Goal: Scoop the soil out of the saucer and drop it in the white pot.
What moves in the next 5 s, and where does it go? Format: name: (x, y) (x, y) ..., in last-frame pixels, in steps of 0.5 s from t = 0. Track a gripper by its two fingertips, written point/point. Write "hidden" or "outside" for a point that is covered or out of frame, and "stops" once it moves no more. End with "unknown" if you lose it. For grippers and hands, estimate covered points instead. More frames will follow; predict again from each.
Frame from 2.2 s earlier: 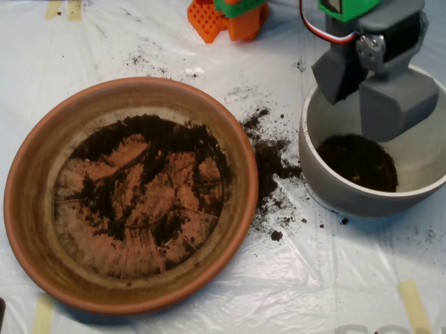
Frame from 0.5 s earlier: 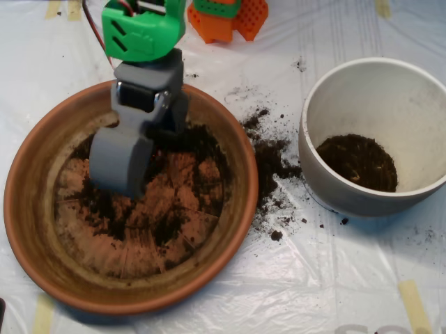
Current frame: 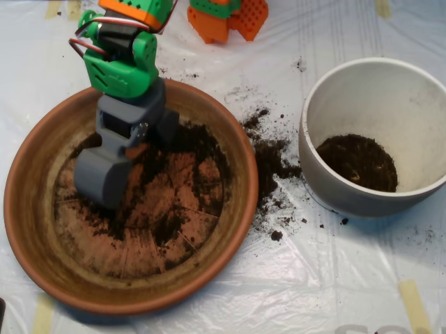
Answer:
gripper: (130, 166)/(167, 123) (121, 183)/(158, 134) (114, 189)/(140, 155) (142, 174)/(156, 151) (161, 168)/(162, 167) (193, 161)/(193, 160) (288, 125)/(288, 125) (384, 101)/(347, 85) (369, 96)/(330, 78) (291, 80)/(271, 68) (187, 128)/(200, 98)

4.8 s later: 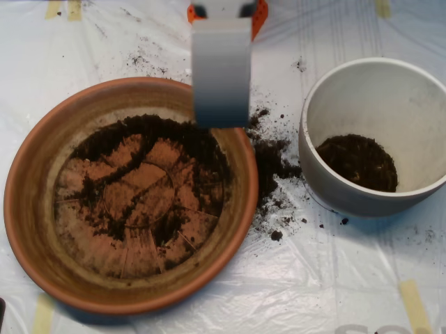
gripper: (224, 95)/(226, 77) (179, 148)/(193, 106) (183, 170)/(195, 109) (174, 188)/(187, 119) (172, 200)/(176, 170) (173, 185)/(174, 161) (175, 174)/(175, 169) (188, 153)/(188, 153) (234, 128)/(234, 128) (357, 86)/(357, 86) (371, 117)/(332, 106)

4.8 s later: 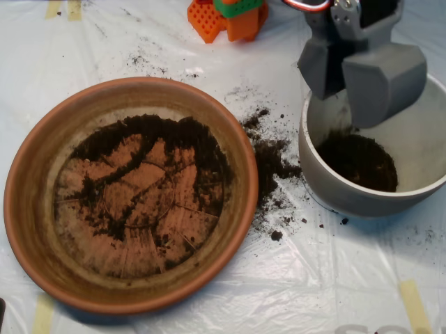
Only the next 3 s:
gripper: (371, 108)/(347, 103) (373, 106)/(336, 97) (321, 62)/(300, 65) (284, 62)/(272, 65) (282, 77)/(269, 80) (285, 100)/(277, 99) (276, 106)/(276, 106)

